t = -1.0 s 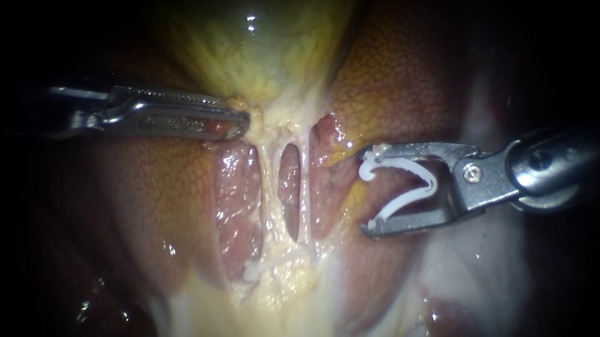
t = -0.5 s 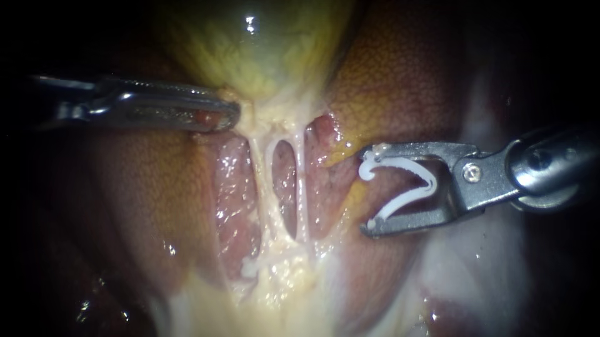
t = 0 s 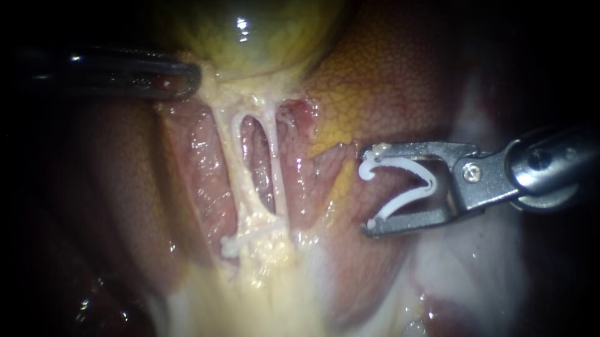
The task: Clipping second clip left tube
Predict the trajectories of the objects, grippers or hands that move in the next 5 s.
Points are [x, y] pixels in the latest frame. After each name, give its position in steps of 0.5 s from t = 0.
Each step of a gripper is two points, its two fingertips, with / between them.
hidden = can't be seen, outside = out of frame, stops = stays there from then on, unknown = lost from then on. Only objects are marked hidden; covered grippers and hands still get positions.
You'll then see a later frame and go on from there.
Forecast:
white surgical clip: [400, 188] [391, 185] [364, 192] [341, 194] [323, 198] [313, 197] [302, 197] [291, 199] [278, 204] [266, 213] [257, 220]
right gripper: [361, 153]/[362, 230] [352, 151]/[353, 228] [322, 158]/[325, 238] [296, 172]/[310, 246] [282, 177]/[294, 242] [274, 178]/[286, 241] [265, 179]/[277, 239] [256, 182]/[267, 238] [243, 190]/[257, 245] [228, 202]/[248, 259] [217, 207]/[241, 267]

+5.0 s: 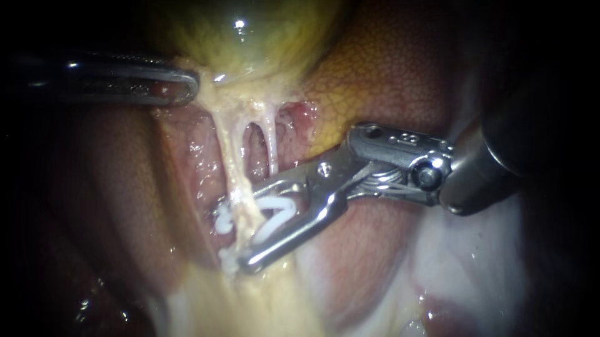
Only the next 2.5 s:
white surgical clip: [257, 220] [247, 229] [246, 234] [244, 238] [241, 238] [238, 236]
right gripper: [217, 207]/[241, 267] [203, 217]/[229, 276] [204, 226]/[229, 280] [204, 237]/[218, 272] [200, 242]/[204, 263] [196, 241]/[202, 261]

